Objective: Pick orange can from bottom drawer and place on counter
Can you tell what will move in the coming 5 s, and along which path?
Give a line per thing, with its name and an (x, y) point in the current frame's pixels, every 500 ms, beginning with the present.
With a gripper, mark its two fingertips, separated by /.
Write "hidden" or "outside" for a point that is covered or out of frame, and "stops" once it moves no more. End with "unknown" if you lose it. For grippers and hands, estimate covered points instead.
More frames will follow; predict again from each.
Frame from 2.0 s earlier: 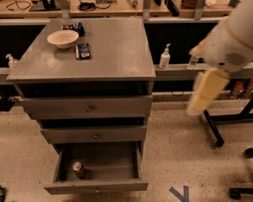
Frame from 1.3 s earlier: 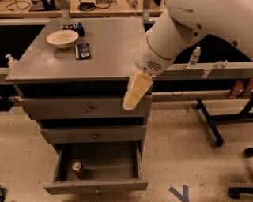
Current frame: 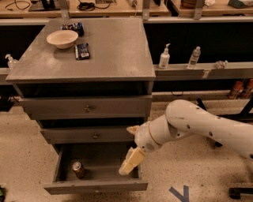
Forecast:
robot gripper: (122, 172)/(128, 129) (116, 181)/(122, 138) (111, 189)/(115, 147) (109, 185)/(115, 143) (104, 171)/(112, 132) (99, 167)/(110, 129) (93, 170)/(103, 133) (84, 175)/(93, 138) (78, 181)/(87, 146) (74, 187)/(84, 153) (71, 186)/(82, 153)

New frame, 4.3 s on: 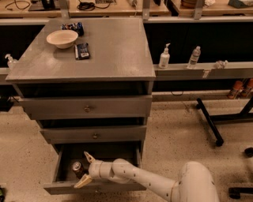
orange can: (79, 170) (79, 170) (79, 170) (79, 170) (79, 170) (79, 170) (79, 171) (81, 164) (83, 157) (88, 150) (99, 143)
robot gripper: (75, 187)/(85, 152) (72, 187)/(82, 153) (69, 184)/(81, 152) (67, 183)/(79, 152) (68, 179)/(79, 155) (70, 175)/(79, 158) (74, 174)/(81, 163) (76, 168)/(83, 157) (80, 163)/(86, 150) (87, 156)/(93, 142) (98, 147)/(103, 133)

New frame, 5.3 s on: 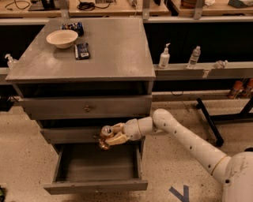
orange can: (106, 138) (116, 123) (123, 108) (128, 95) (132, 83) (137, 63) (139, 57) (135, 54) (131, 52) stops
robot gripper: (106, 142)/(110, 128) (116, 127)/(120, 112) (123, 113)/(127, 98) (128, 100)/(133, 85) (132, 87)/(137, 72) (138, 66)/(143, 52) (140, 59)/(145, 45) (135, 56)/(141, 43) (130, 53)/(136, 41) (129, 53)/(135, 41) (128, 53)/(134, 41)

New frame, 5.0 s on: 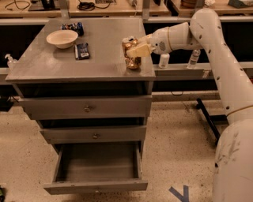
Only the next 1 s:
robot gripper: (128, 53)/(134, 41) (133, 55)/(142, 31) (139, 57)/(149, 21)

